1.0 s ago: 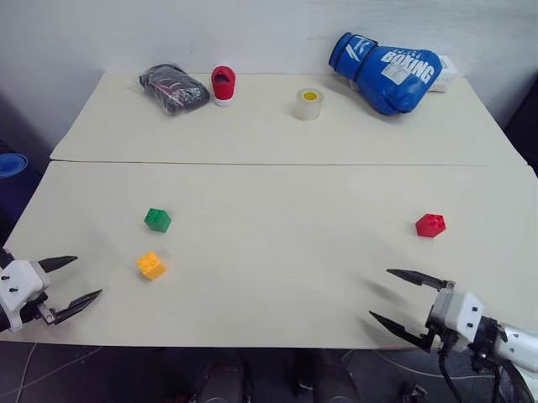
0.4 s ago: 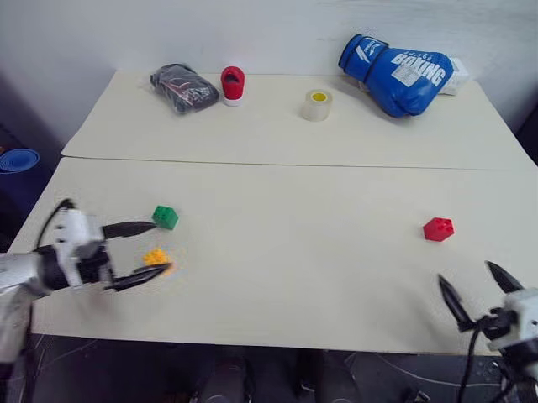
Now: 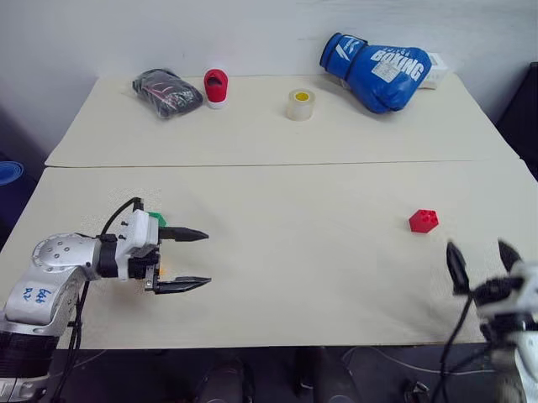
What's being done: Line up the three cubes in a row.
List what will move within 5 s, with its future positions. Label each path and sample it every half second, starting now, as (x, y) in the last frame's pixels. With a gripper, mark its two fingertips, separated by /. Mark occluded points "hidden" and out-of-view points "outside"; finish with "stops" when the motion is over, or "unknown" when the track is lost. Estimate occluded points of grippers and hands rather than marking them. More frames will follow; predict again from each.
red toy brick: (424, 221) (430, 224) (402, 213) (348, 229) (321, 261) stops
green toy brick: (154, 223) hidden hidden hidden (159, 219) (161, 218) (164, 217) (164, 217) (156, 188) (231, 225) (269, 257)
yellow toy brick: (150, 269) (151, 267) (150, 269) (150, 267) (152, 264) (153, 264) (156, 262) (159, 267) (160, 267) (163, 266) hidden
left gripper: (209, 237)/(212, 280) (222, 234)/(226, 276) (221, 227)/(226, 269) (209, 223)/(216, 265) (195, 221)/(203, 262) (61, 235)/(93, 254) (119, 202)/(151, 215) (161, 211)/(185, 217) (152, 184)/(176, 191) (233, 217)/(243, 239) (252, 243)/(260, 263)
right gripper: (499, 239)/(450, 241) (450, 221)/(417, 222) (409, 205)/(393, 215) (350, 216)/(346, 240) (317, 249)/(323, 279) (365, 220)/(353, 264) (368, 219)/(351, 260) (357, 212)/(340, 254) (358, 211)/(340, 252) (370, 226)/(354, 267) (376, 240)/(362, 283)

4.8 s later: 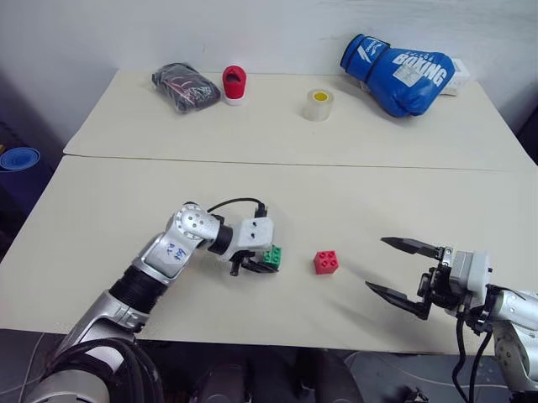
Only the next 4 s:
yellow toy brick: hidden hidden hidden (156, 269) (160, 267) (162, 255) (181, 240) (193, 248) (205, 255)
left gripper: (272, 251)/(278, 269) (222, 231)/(232, 255) (171, 210)/(185, 240) (108, 217)/(129, 249) (117, 260)/(145, 282) (157, 249)/(180, 262) (171, 232)/(185, 249) (163, 232)/(174, 254) (154, 232)/(163, 260)
right gripper: (380, 239)/(365, 281) (370, 240)/(357, 285) (360, 241)/(350, 288) (349, 243)/(341, 292) (344, 249)/(339, 301) (348, 251)/(342, 302) (359, 244)/(351, 293) (372, 237)/(364, 286) (386, 230)/(377, 279)

